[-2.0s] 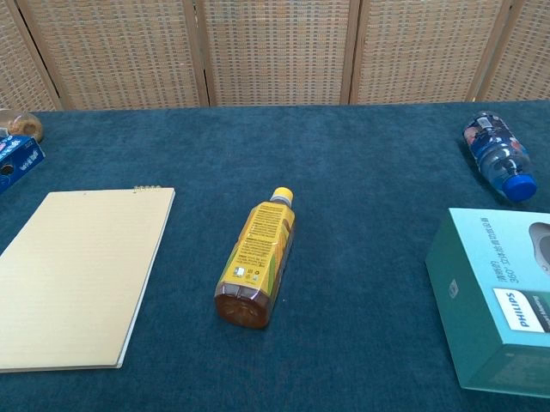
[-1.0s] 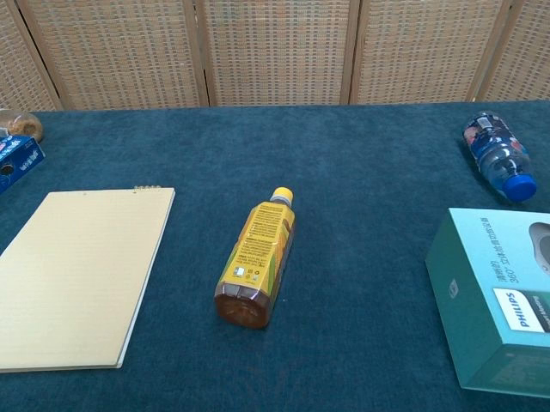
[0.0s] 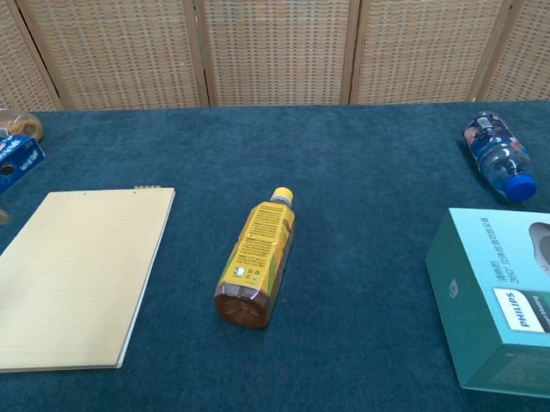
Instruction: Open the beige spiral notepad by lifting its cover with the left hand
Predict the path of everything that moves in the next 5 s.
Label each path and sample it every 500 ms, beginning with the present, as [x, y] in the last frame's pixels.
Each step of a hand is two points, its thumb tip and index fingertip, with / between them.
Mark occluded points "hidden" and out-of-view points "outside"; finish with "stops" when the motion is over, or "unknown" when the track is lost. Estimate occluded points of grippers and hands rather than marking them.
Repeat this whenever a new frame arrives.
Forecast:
beige spiral notepad: [74, 273] [74, 273] [74, 273] [74, 273] [74, 272] [74, 270] [76, 265] [82, 251] [84, 243] [85, 239] [86, 236]
left robot hand: [0, 313]/[9, 219] [0, 356]/[42, 268] [0, 372]/[61, 285] [8, 372]/[72, 285] [13, 371]/[75, 287] [17, 366]/[76, 285] [18, 357]/[75, 281] [25, 327]/[80, 267] [25, 300]/[80, 254] [22, 272]/[73, 225] [20, 268]/[67, 214]

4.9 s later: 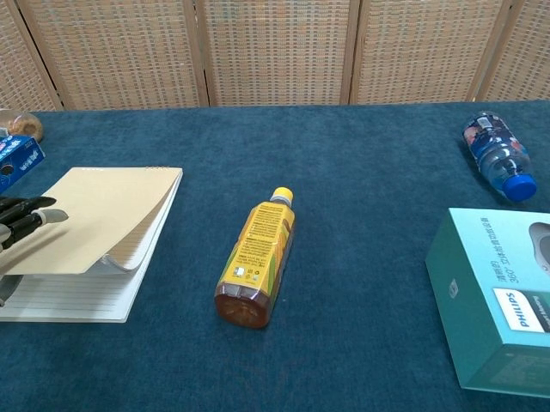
beige spiral notepad: [86, 237] [85, 232] [85, 228] [84, 226] [81, 228] [70, 248] [60, 283] [44, 308] [21, 323] [10, 329] [15, 319]
left robot hand: [20, 270]/[68, 216] [19, 261]/[64, 207] [26, 237]/[59, 214] [30, 224]/[57, 217] [21, 221]/[50, 215] [12, 238]/[45, 233] [3, 271]/[33, 266] outside outside outside outside

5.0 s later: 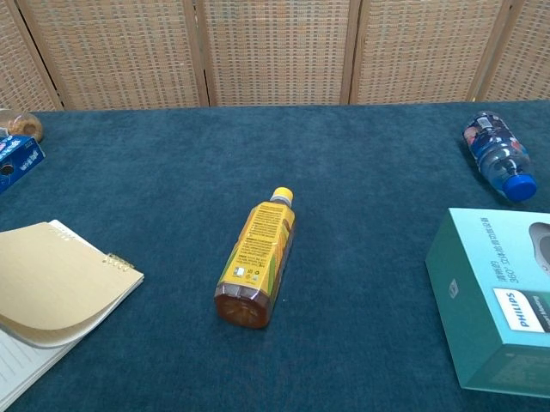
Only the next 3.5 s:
beige spiral notepad: [15, 319] [17, 289] [34, 256] [54, 231] [65, 223] [70, 228] [77, 237] [77, 237]
left robot hand: outside [0, 163]/[15, 154] [32, 112]/[50, 108] [72, 78]/[83, 76] [92, 76]/[100, 74] [99, 96]/[111, 78] [88, 136]/[108, 66] [77, 149]/[92, 70]

